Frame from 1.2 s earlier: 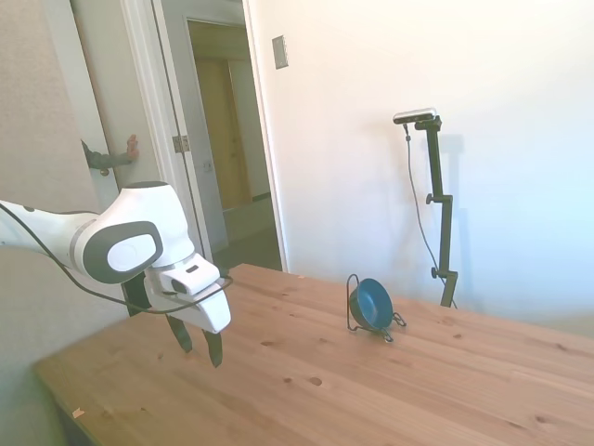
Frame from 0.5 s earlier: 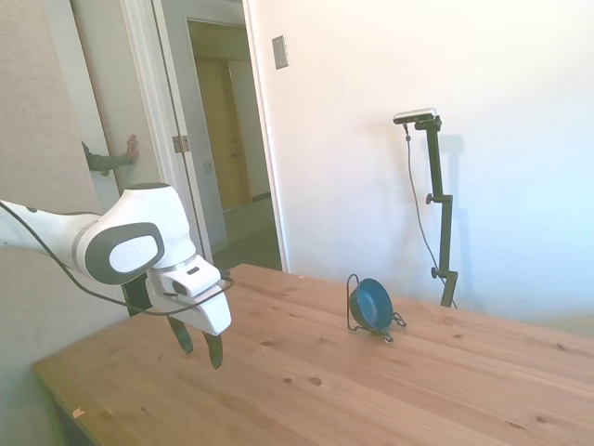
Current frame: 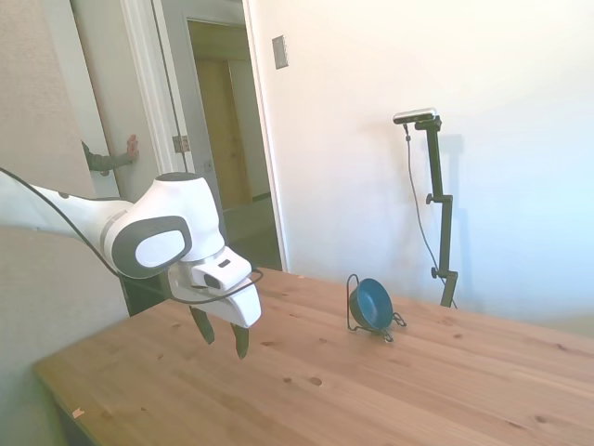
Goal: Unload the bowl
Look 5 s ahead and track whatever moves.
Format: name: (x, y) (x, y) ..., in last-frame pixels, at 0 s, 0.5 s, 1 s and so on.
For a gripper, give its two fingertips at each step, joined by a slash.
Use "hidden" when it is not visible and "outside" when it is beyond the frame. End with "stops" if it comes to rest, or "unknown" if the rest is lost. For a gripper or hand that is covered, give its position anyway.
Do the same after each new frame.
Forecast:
gripper: (242, 353)/(213, 340) (285, 332)/(254, 318) (333, 323)/(300, 310) (347, 314)/(313, 302) (360, 306)/(326, 295) (369, 299)/(334, 289) (367, 303)/(334, 293) (369, 306)/(337, 297) (366, 308)/(342, 301) (357, 306)/(349, 303) (354, 301)/(354, 301)

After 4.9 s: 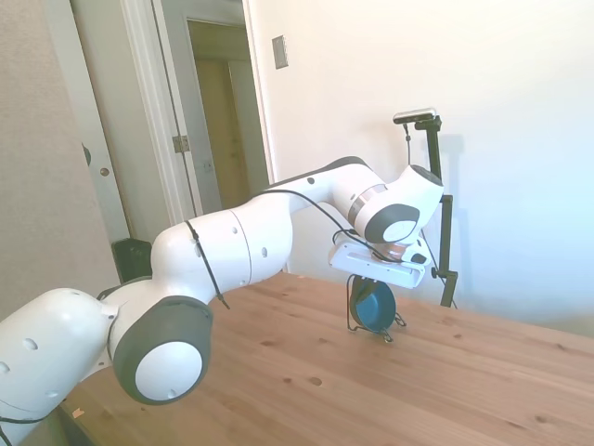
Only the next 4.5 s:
blue bowl: (373, 306) (378, 299) (385, 276) (375, 284) (364, 293) (338, 322) (309, 356) (285, 384) stops
gripper: (354, 302)/(353, 302) (356, 291)/(356, 291) (361, 267)/(361, 267) (360, 263)/(360, 263) (342, 277)/(342, 277) (303, 309)/(303, 309) (258, 371)/(258, 371) (258, 371)/(258, 371) (267, 369)/(257, 367) (280, 354)/(256, 349)

